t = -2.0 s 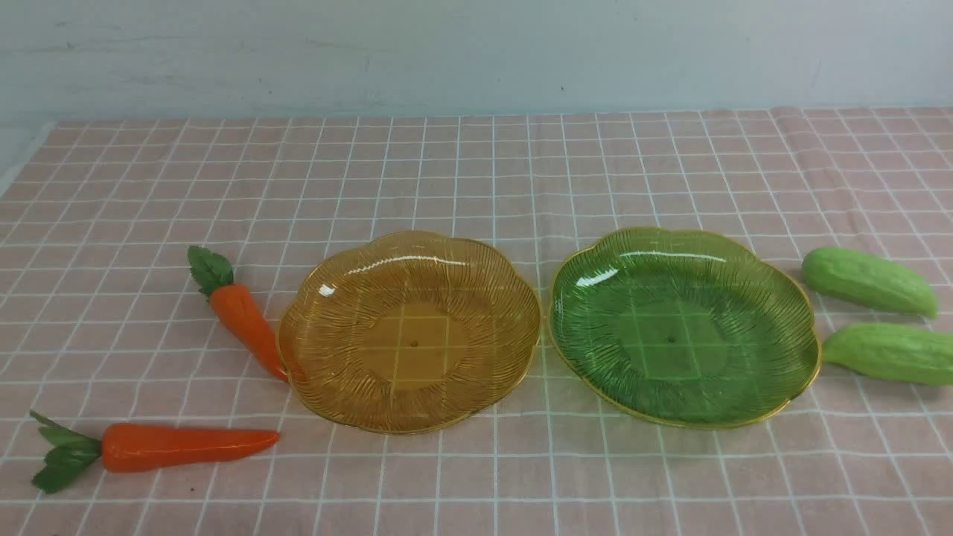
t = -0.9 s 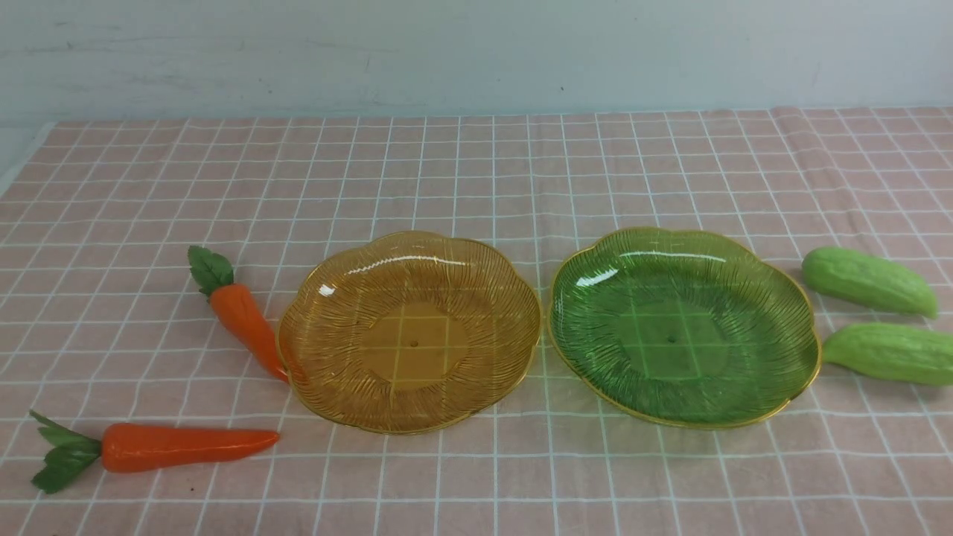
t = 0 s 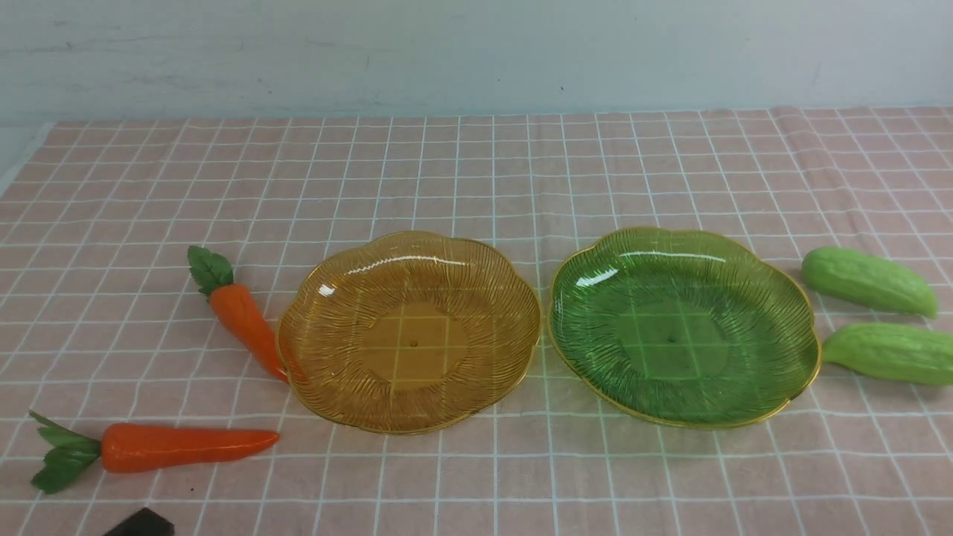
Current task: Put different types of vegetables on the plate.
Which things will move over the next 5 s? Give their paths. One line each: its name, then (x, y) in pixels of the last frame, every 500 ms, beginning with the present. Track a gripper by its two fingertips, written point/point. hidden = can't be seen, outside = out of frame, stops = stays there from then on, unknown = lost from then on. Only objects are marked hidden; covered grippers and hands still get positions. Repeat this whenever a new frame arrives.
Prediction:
green toy gourd: (895, 353) (895, 353) (895, 353) (895, 353) (895, 352) (895, 349) (893, 347) (895, 321) (861, 233) (697, 273) (675, 300)
robot's left gripper: (157, 535)/(157, 535) (181, 442)/(181, 442) (252, 506)/(252, 506) (247, 505)/(251, 504) (240, 499)/(255, 496) (236, 480)/(251, 477) (236, 479)/(251, 477) (238, 489)/(253, 487) (238, 489)/(253, 487) (233, 482)/(248, 481) (233, 482)/(248, 480)
robot's right gripper: outside outside (924, 353)/(925, 353) (949, 307)/(950, 307) (931, 316)/outside (897, 332)/(950, 377) (895, 331)/(947, 376) (896, 334)/(944, 374) (805, 147)/(858, 173) (675, 249)/(747, 248) (839, 225)/(893, 281)

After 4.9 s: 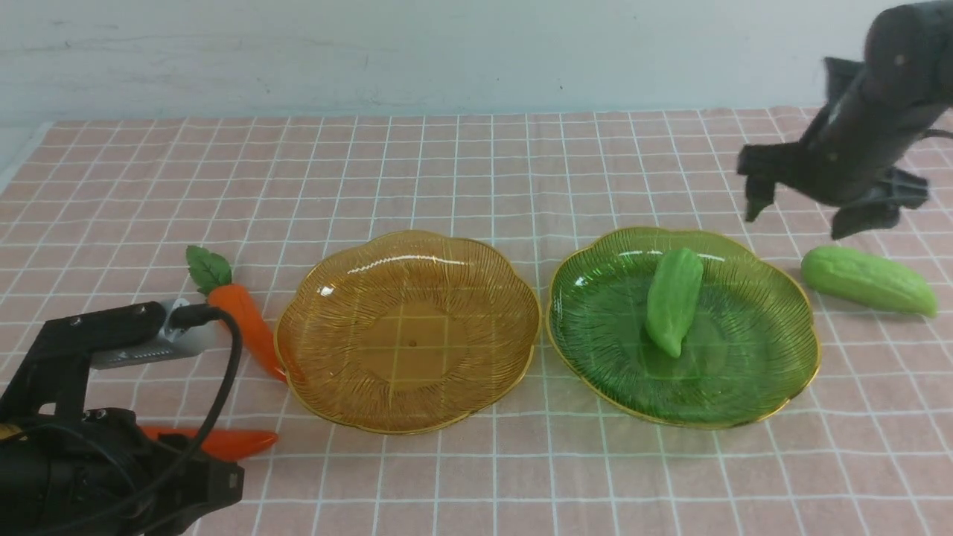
orange toy carrot: (161, 448) (161, 448) (161, 448) (161, 448) (161, 448) (161, 448) (161, 448) (161, 448) (161, 450) (175, 392) (251, 315)
green toy gourd: (868, 280) (868, 280) (868, 280) (869, 212) (817, 230) (751, 273) (725, 290) stops
robot's left gripper: (233, 482)/(248, 481) (231, 473)/(246, 471) (230, 471)/(246, 469) (230, 471)/(246, 469) (230, 470)/(245, 468) (226, 465)/(246, 462) (139, 455)/(196, 429) (159, 460)/(187, 406) (169, 469)/(191, 428) (179, 456)/(197, 439) (286, 305)/(305, 297)
robot's right gripper: (828, 214)/(893, 263) (815, 251)/(842, 309) (810, 263)/(830, 312) (819, 246)/(843, 279) (712, 198)/(751, 211) (706, 326)/(770, 323) (687, 228)/(755, 231) (715, 192)/(786, 193) (712, 192)/(782, 195) (706, 192)/(775, 196) (697, 191)/(764, 197)

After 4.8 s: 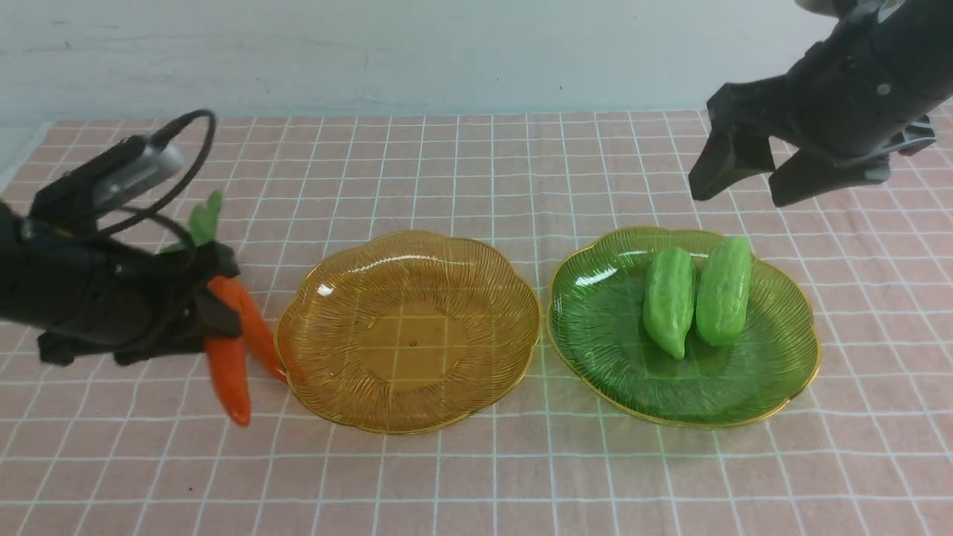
orange toy carrot: (220, 313) (313, 319) (406, 325) (418, 326) stops
orange toy carrot: (240, 313) (240, 313) (240, 313) (279, 296) (325, 276) (368, 261) (371, 306) stops
robot's left gripper: (221, 338)/(241, 327) (380, 275)/(409, 265) (259, 267)/(317, 238) (213, 329)/(259, 301) (231, 298)/(253, 287) (390, 255)/(416, 249) (380, 258)/(428, 250) (387, 239)/(389, 239) (384, 257)/(384, 257) (364, 203)/(364, 203) (307, 185)/(307, 185)
robot's right gripper: (697, 191)/(765, 197) (727, 193)/(763, 195) (906, 240)/(906, 240) (888, 261)/(888, 261) (848, 272)/(848, 272) (849, 270)/(849, 270) outside outside outside outside outside

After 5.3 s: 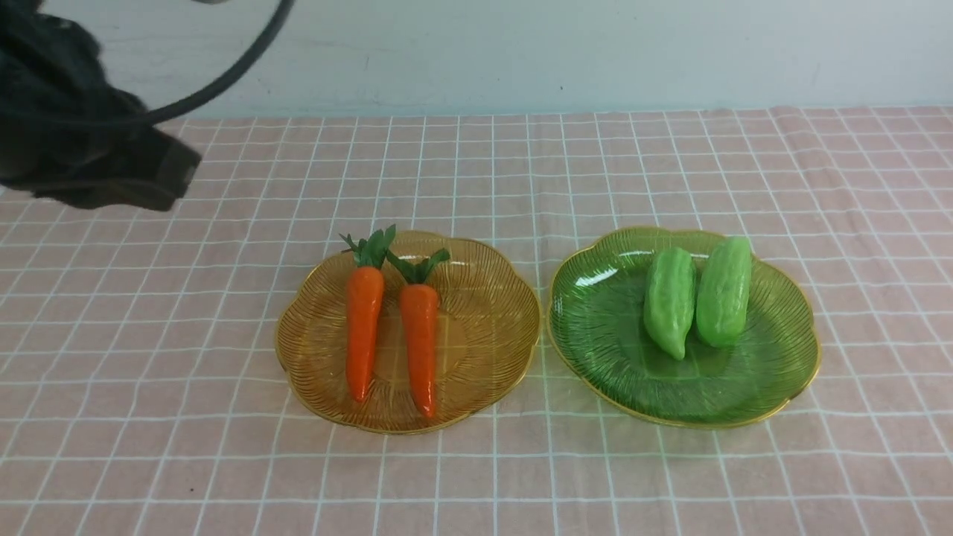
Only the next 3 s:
robot's left gripper: (193, 191)/(193, 191) (26, 378)/(26, 378) (50, 500)/(51, 500) outside outside stops

